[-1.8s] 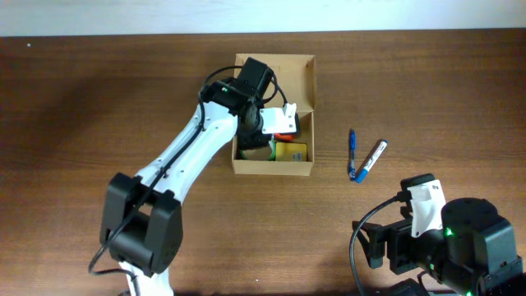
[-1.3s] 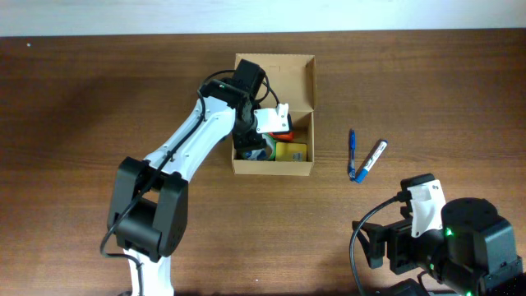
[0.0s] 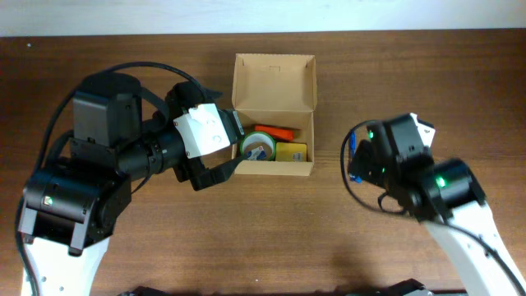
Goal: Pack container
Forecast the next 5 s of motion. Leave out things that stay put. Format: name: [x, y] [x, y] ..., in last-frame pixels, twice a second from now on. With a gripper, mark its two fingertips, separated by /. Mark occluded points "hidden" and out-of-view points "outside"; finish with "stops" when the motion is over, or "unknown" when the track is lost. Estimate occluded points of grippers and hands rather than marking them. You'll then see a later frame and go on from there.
white marker with blue cap: hidden [372, 160] [372, 160] [372, 160] [347, 143] [318, 122] [302, 111] hidden hidden hidden hidden
robot's left gripper: [222, 98]/[244, 155] [222, 98]/[244, 156] [222, 98]/[244, 156] [222, 98]/[244, 156] [222, 98]/[244, 156] [222, 98]/[244, 156] [219, 109]/[241, 167] [210, 108]/[235, 168] stops
robot's right gripper: [362, 158]/[407, 175] [366, 142]/[402, 156] [370, 140]/[394, 150] [366, 153]/[382, 160] [372, 159]/[373, 160] [352, 109]/[353, 109] [279, 121]/[279, 120] [266, 129]/[266, 129] [266, 124]/[266, 122] [268, 126]/[269, 112] [316, 102]/[336, 89]

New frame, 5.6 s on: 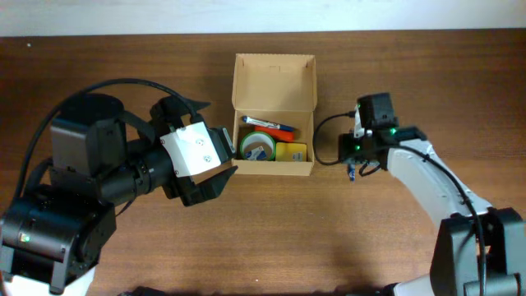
cardboard box with hinged lid: [274, 119] [274, 119] [274, 119] [274, 119] [274, 119] [274, 119] [274, 119] [274, 119] [273, 119] [270, 120] [268, 138]
blue pen: [352, 155] [351, 151] [349, 136] [264, 124] [267, 146] [268, 156] [268, 157] [268, 157] [268, 157] [266, 158] [264, 160]
robot's left gripper: [210, 108]/[235, 167] [209, 108]/[235, 167] [209, 108]/[235, 167] [209, 108]/[234, 167] [209, 108]/[234, 167] [209, 108]/[234, 167] [218, 107]/[218, 107] [202, 52]/[202, 52] [224, 83]/[224, 83] [243, 76]/[243, 76] [244, 63]/[244, 63]
robot's right gripper: [341, 150]/[361, 151] [339, 157]/[353, 158] [350, 137]/[350, 137] [271, 131]/[272, 131] [273, 152]/[273, 151] [269, 148]/[273, 134] [326, 91]/[326, 91] [329, 89]/[329, 89] [330, 87]/[330, 87] [301, 79]/[301, 79] [302, 105]/[302, 105]

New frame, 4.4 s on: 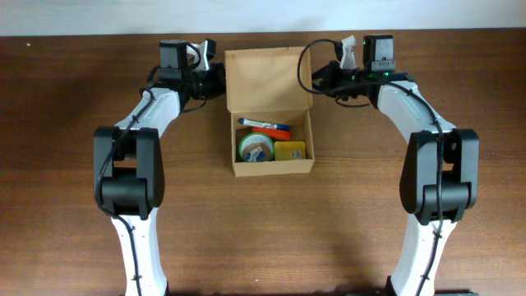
cardboard box with hinged lid: [270, 116] [268, 137] [270, 143] stops
robot's left gripper: [241, 78]/[241, 78] [240, 65]/[240, 65] [238, 85]/[238, 85] [244, 139]/[244, 139] [241, 155]/[241, 155] [205, 124]/[205, 124] [228, 129]/[228, 129] [216, 118]/[216, 118] [191, 133]/[233, 142] [182, 135]/[226, 145] [139, 192]/[187, 198]
robot's right gripper: [305, 80]/[305, 80] [299, 92]/[299, 93] [326, 120]/[326, 120] [306, 151]/[306, 151] [305, 158]/[305, 158] [330, 139]/[330, 139] [312, 157]/[312, 157] [326, 159]/[326, 159] [348, 207]/[391, 197] stops

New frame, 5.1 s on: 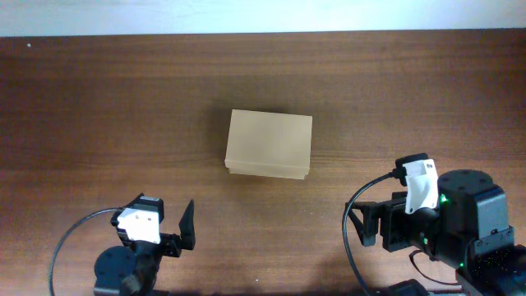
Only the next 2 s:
robot's left gripper: [146, 195]/[191, 202] [160, 205]/[201, 211] stops
robot's right gripper: [348, 207]/[390, 197] [348, 207]/[390, 197] [351, 205]/[395, 193] [335, 218]/[373, 198] [328, 226]/[362, 205]

